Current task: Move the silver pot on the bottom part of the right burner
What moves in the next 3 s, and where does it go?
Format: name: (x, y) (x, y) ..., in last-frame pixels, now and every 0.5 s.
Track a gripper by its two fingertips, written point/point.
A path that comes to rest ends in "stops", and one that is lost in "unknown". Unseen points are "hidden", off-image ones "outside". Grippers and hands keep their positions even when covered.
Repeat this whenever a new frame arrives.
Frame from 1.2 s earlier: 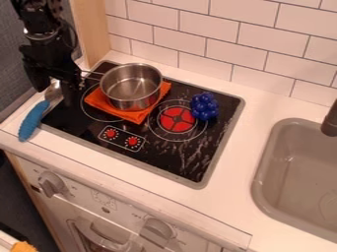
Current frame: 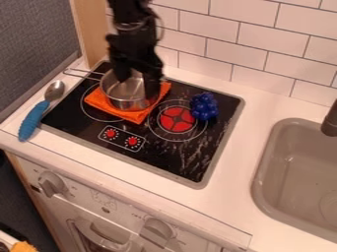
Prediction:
silver pot: (131, 87) (136, 92) (140, 97) (145, 102) (148, 120) (151, 141) (152, 154)
black robot gripper: (122, 80)/(151, 97) (134, 89)/(157, 99) (146, 97)/(162, 101) (159, 105)/(168, 103) (160, 119)/(173, 122) (160, 135)/(178, 146) (159, 145)/(181, 160)

